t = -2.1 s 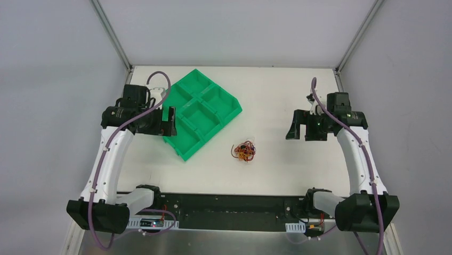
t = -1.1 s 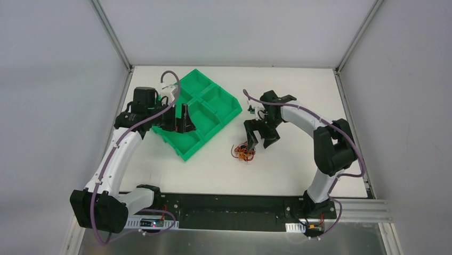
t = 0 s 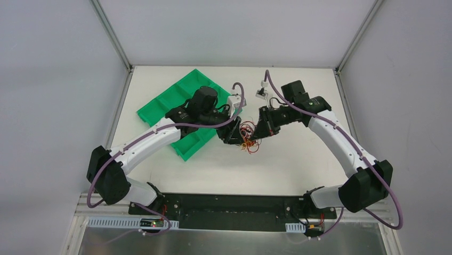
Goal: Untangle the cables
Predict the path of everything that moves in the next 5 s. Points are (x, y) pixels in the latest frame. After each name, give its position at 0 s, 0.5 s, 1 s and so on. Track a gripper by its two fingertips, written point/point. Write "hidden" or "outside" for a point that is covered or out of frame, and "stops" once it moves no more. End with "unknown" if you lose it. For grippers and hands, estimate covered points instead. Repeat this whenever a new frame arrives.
thin dark blue cable: (249, 135) (264, 128) (291, 115) (315, 103) (290, 115) (269, 127) (262, 129) (246, 123) (213, 104) (182, 79) (183, 64)
white cable: (249, 136) (252, 131) (246, 132) (226, 148) (227, 151) stops
black cable: (247, 137) (249, 131) (241, 130) (222, 148) (224, 151) stops
red cable: (249, 135) (256, 130) (251, 131) (226, 152) (226, 154) stops
orange cable: (251, 140) (255, 134) (248, 133) (225, 152) (227, 155) stops
yellow cable: (248, 143) (248, 137) (242, 136) (222, 153) (224, 157) stops
robot's left gripper: (241, 134)/(245, 140) (239, 133)/(240, 133) (234, 132)/(234, 132) (216, 148)/(216, 148) (225, 123)/(234, 134) (247, 120)/(255, 130) (250, 119)/(255, 129) (250, 119)/(250, 119) (209, 94)/(209, 94) (177, 79)/(177, 79) (175, 56)/(175, 56)
robot's right gripper: (251, 139)/(251, 139) (272, 128)/(272, 128) (295, 120)/(295, 120) (323, 102)/(323, 102) (298, 112)/(298, 112) (272, 125)/(272, 125) (267, 128)/(267, 128) (266, 130)/(266, 130) (277, 132)/(277, 132) (277, 129)/(285, 130) (275, 125)/(286, 127)

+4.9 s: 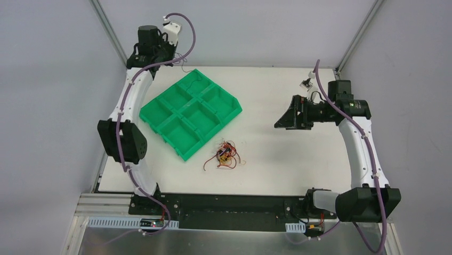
thin dark blue cable: (181, 61) (194, 81) (194, 86) (194, 87) (194, 87) (194, 87) (194, 87) (194, 87) (194, 87) hidden hidden
white cable: (227, 152) (227, 152) (227, 152) (228, 152) (232, 150) (233, 139) (235, 146) (237, 147) (239, 145) (234, 135) (226, 118)
black cable: (225, 152) (225, 152) (225, 152) (226, 152) (231, 151) (230, 145) (235, 150) (237, 150) (239, 149) (245, 148) (256, 146)
red cable: (225, 155) (225, 155) (225, 155) (225, 155) (229, 153) (232, 143) (237, 149) (239, 151) (242, 149) (246, 146) (253, 142)
orange cable: (227, 156) (227, 156) (227, 156) (229, 156) (235, 154) (237, 145) (240, 151) (242, 154) (244, 151) (250, 150) (260, 147)
yellow cable: (225, 158) (225, 158) (225, 158) (226, 158) (233, 156) (236, 148) (238, 154) (239, 155) (242, 154) (248, 152) (259, 150)
robot's left gripper: (173, 55)/(173, 55) (186, 70)/(186, 70) (177, 75)/(194, 80) (169, 98)/(186, 97) (186, 117)/(197, 116) (218, 127)/(225, 132) (226, 124)/(233, 127) (227, 130)/(233, 132) (222, 132)/(226, 135) (231, 140)/(233, 142) (219, 109)/(219, 109)
robot's right gripper: (276, 125)/(286, 127) (274, 123)/(284, 127) (255, 135)/(267, 133) (225, 151)/(234, 146) (237, 145)/(237, 145) (238, 140)/(238, 140) (240, 146)/(240, 146) (243, 147)/(243, 147) (245, 146)/(245, 146) (245, 145)/(245, 145) (262, 143)/(262, 143)

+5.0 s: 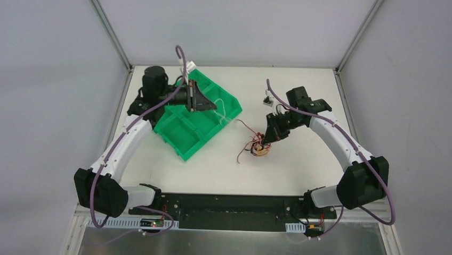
white cable: (225, 116) (208, 81) (172, 48) (177, 56) (180, 83) (172, 88) (176, 93) (181, 102) (181, 103) hidden hidden
black cable: (257, 146) (270, 151) (272, 153) (272, 153) (270, 153) (270, 153) (270, 151) (264, 144) (249, 135) (243, 133) (242, 133)
red cable: (254, 142) (269, 146) (271, 148) (271, 148) (270, 147) (270, 147) (270, 146) (267, 139) (252, 129) (246, 129) (246, 131)
orange cable: (261, 147) (278, 151) (281, 155) (282, 156) (282, 156) (282, 156) (281, 154) (274, 146) (259, 138) (253, 138) (251, 139)
yellow cable: (260, 149) (280, 151) (283, 156) (284, 156) (283, 155) (283, 155) (281, 153) (274, 144) (259, 137) (251, 137) (250, 138)
robot's left gripper: (217, 105)/(217, 105) (182, 53)/(182, 53) (158, 24)/(158, 24) (160, 36)/(160, 36) (164, 60)/(164, 60) (162, 61)/(162, 61) (174, 80)/(174, 80) (170, 86)/(181, 88) (227, 111)/(231, 119) (243, 127)/(245, 133) (244, 131)/(245, 131)
robot's right gripper: (264, 143)/(264, 143) (283, 145)/(283, 145) (289, 150)/(289, 150) (287, 148)/(287, 148) (286, 146)/(286, 146) (286, 147)/(286, 147) (284, 146)/(284, 146) (278, 135)/(278, 135) (260, 129)/(260, 129) (253, 126)/(253, 126) (253, 127)/(253, 127)

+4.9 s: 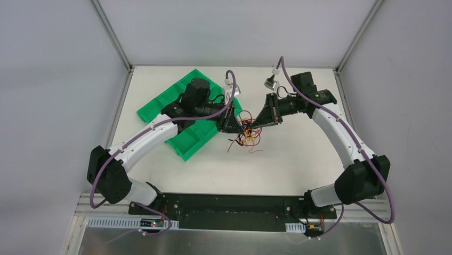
black cable: (242, 132) (239, 128) (239, 106) (222, 88) (177, 82) (172, 73) (159, 82) (144, 82) (135, 86) (140, 92) (141, 83)
red cable: (246, 130) (247, 134) (258, 133) (268, 136) stops
orange cable: (251, 138) (253, 140) (267, 137) (274, 143) stops
yellow cable: (249, 138) (256, 135) (274, 134) (277, 141) stops
robot's left gripper: (245, 130)/(245, 131) (235, 122)/(235, 122) (221, 84)/(221, 84) (205, 61)/(205, 61) (187, 35)/(187, 35) (154, 36)/(154, 36) (142, 34)/(142, 34) (117, 42)/(117, 42) (110, 35)/(110, 35) (134, 60)/(134, 60) (128, 42)/(128, 42)
robot's right gripper: (252, 126)/(252, 126) (265, 129)/(265, 129) (281, 137)/(281, 137) (280, 129)/(281, 129) (290, 137)/(290, 137) (291, 137)/(291, 137) (291, 138)/(291, 138) (290, 139)/(290, 139) stops

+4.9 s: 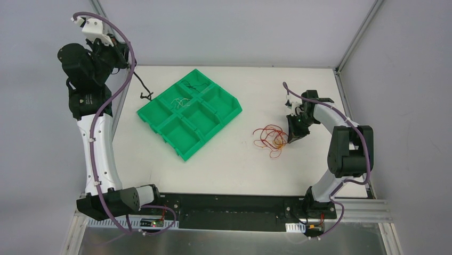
black cable: (140, 82) (152, 89) (145, 79) (148, 95) (154, 108) (157, 114) (159, 116) (159, 116) hidden (159, 116) (159, 116)
red cable: (270, 137) (270, 137) (270, 137) (270, 137) (270, 137) (270, 137) (270, 137) (270, 137) (270, 137) (263, 131) (253, 122)
orange cable: (277, 144) (277, 144) (277, 144) (277, 144) (277, 144) (277, 144) (277, 144) (277, 144) (277, 144) (270, 138) (263, 131)
yellow cable: (280, 143) (280, 143) (280, 143) (280, 143) (280, 143) (280, 143) (280, 143) (280, 143) (280, 143) (275, 136) (268, 127)
robot's left gripper: (128, 43)/(128, 43) (132, 51)/(132, 51) (124, 34)/(124, 34) (133, 57)/(133, 57) (153, 85)/(153, 85) (165, 101)/(165, 101) (159, 96)/(170, 99) (212, 99)/(221, 109) (226, 112)/(236, 118) (202, 96)/(215, 106) (216, 96)/(222, 112)
robot's right gripper: (289, 142)/(289, 142) (289, 142)/(289, 142) (289, 142)/(289, 142) (289, 142)/(289, 142) (289, 142)/(289, 142) (289, 143)/(289, 143) (286, 143)/(286, 143) (281, 133)/(288, 133) (275, 138)/(288, 141) (273, 131)/(273, 131) (267, 121)/(267, 121)

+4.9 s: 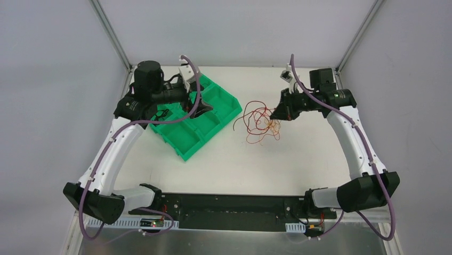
red cable: (256, 118) (246, 131) (242, 137) (240, 133) (241, 116) (243, 109) (224, 94) (216, 80) (210, 84) (194, 84) (178, 87)
orange cable: (266, 129) (255, 138) (252, 144) (254, 142) (264, 136) (269, 135) (280, 135) stops
yellow cable: (272, 125) (259, 133) (257, 138) (260, 137) (270, 132) (276, 132) (285, 134) stops
robot's left gripper: (205, 88)/(214, 106) (239, 116)/(241, 131) (234, 116)/(234, 128) (233, 118)/(233, 118) (216, 91)/(216, 91) (208, 82)/(208, 82) (198, 32)/(198, 32) (198, 24)/(198, 24) (195, 40)/(195, 40) (169, 36)/(169, 36) (158, 57)/(158, 57)
robot's right gripper: (271, 117)/(271, 117) (259, 125)/(259, 125) (253, 136)/(253, 136) (253, 132)/(253, 132) (266, 126)/(267, 126) (274, 126)/(275, 126) (294, 131)/(294, 131) (294, 133)/(304, 135) (291, 125)/(305, 129) (285, 122)/(299, 124) (285, 122)/(298, 125)

